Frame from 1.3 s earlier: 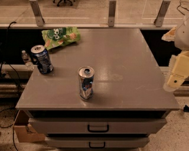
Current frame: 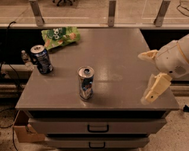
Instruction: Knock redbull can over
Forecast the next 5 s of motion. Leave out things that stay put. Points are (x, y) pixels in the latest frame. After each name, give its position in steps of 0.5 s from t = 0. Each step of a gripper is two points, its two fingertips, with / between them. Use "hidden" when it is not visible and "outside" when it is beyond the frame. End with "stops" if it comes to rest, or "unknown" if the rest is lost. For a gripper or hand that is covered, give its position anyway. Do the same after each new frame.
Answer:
slim blue and silver Red Bull can: (86, 83) (86, 83) (86, 83) (86, 83) (86, 83) (86, 83) (86, 83) (86, 83) (86, 83) (85, 82) (87, 78)
robot gripper: (139, 56)/(144, 102) (124, 58)/(128, 101) (110, 57)/(112, 101) (103, 58)/(103, 103) (96, 59)/(95, 105) (91, 60)/(89, 107) (90, 61)/(88, 107) (88, 64)/(85, 104) (85, 68)/(82, 98) (84, 72)/(80, 92) (85, 69)/(82, 86)

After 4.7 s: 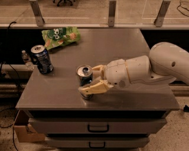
slim blue and silver Red Bull can: (85, 82) (88, 75) (91, 65) (90, 69) (88, 78) (89, 82) stops
robot gripper: (84, 73)/(80, 90) (87, 66)/(83, 83) (90, 58)/(88, 74) (87, 61)/(88, 78) (82, 71)/(87, 87) (83, 74)/(89, 90) (83, 75)/(90, 91) (83, 75)/(90, 91) (81, 74)/(90, 91) (75, 60)/(101, 101) (82, 53)/(106, 95)

